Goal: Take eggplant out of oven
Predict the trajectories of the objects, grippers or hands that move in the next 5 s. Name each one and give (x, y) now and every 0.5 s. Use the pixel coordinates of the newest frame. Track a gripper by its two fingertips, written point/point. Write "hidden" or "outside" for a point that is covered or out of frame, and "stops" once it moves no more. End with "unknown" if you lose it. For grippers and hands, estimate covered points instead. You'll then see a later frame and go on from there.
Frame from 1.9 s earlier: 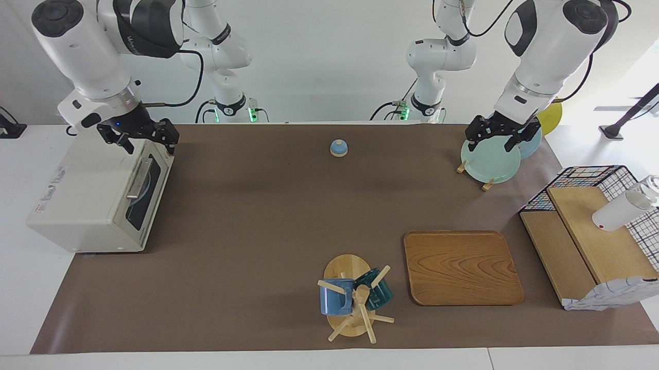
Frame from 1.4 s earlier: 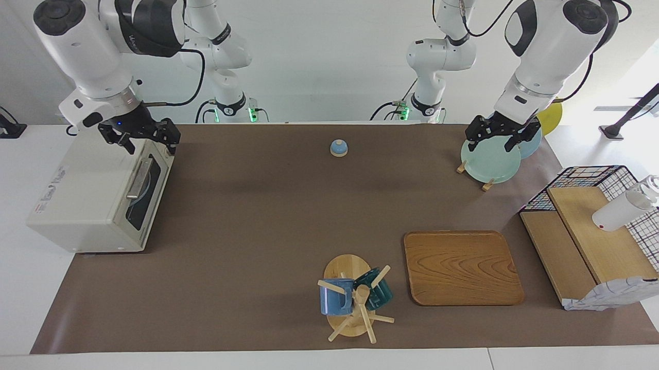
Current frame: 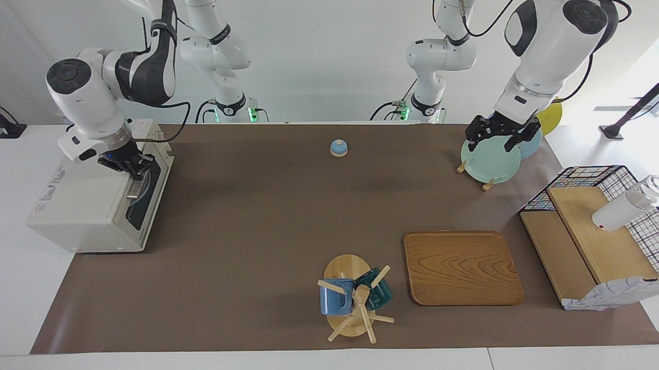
oven door with glass window: (147, 194) (150, 193) (159, 196) (172, 199) (177, 204) stops
robot's right gripper: (138, 177)/(138, 177) (139, 178)/(140, 178) (168, 185)/(168, 185) (195, 200)/(196, 200) (205, 209)/(206, 209) (209, 213)/(209, 213) (214, 214)/(214, 214) (206, 203)/(216, 202) (164, 189)/(180, 189) (169, 192)/(182, 192) (173, 192)/(178, 192)

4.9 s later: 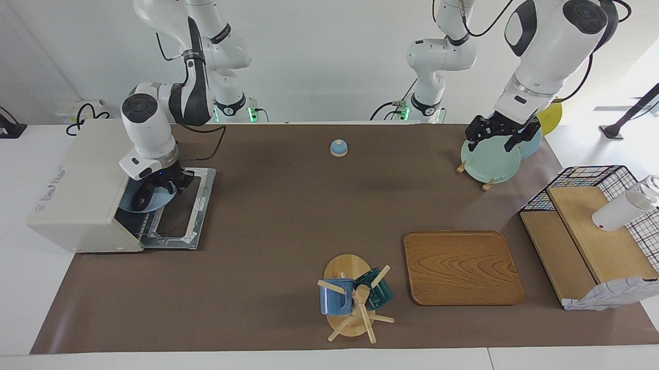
light blue plate: (147, 188) (158, 195) (204, 195) (266, 194) (320, 201) (333, 203) stops
dark purple eggplant: (145, 186) (156, 193) (202, 193) (263, 194) (317, 201) (330, 201) stops
robot's left gripper: (473, 149)/(507, 149) (473, 149)/(507, 149) (473, 149)/(507, 149) (475, 149)/(508, 149) (478, 149)/(512, 148) (482, 150)/(516, 149) (482, 152)/(516, 150) (455, 158)/(488, 155) (381, 187)/(411, 185) (335, 208)/(362, 207) (320, 214)/(346, 214)
robot's right gripper: (171, 192)/(180, 192) (183, 188)/(183, 188) (233, 187)/(233, 186) (304, 188)/(304, 188) (346, 197)/(347, 197) (362, 202)/(365, 202) (338, 206)/(350, 206) (271, 207)/(272, 207) (220, 214)/(220, 214) (208, 214)/(209, 214) (204, 210)/(204, 210)

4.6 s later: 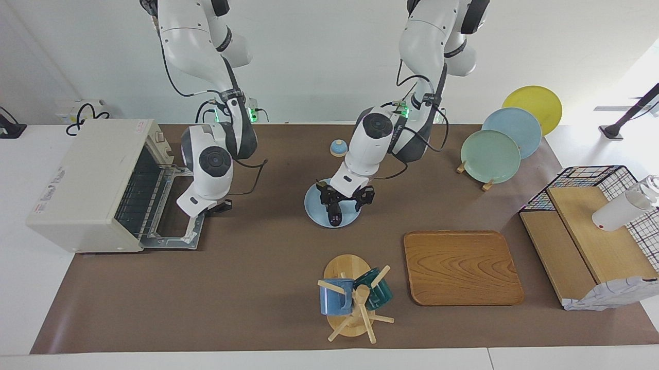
oven door with glass window: (179, 208) (172, 200) (148, 194) stops
dark purple eggplant: (333, 202) (333, 202) (331, 202) (373, 220) (415, 238) (457, 256) stops
robot's left gripper: (328, 212)/(355, 212) (321, 215)/(347, 214) (325, 215)/(337, 215) (367, 222)/(380, 221) (444, 250)/(457, 250) (454, 267)/(468, 268) (450, 267)/(472, 269) (457, 253)/(488, 256) (486, 187)/(520, 188) (482, 137)/(516, 137) (480, 136)/(514, 136)
robot's right gripper: (208, 214)/(208, 214) (198, 204)/(198, 204) (147, 183)/(148, 183) (140, 180)/(142, 180) (142, 163)/(150, 163) (145, 151)/(166, 150) (138, 149)/(175, 148) (140, 151)/(176, 150) (136, 151)/(173, 150) (132, 150)/(169, 150) (131, 150)/(168, 150)

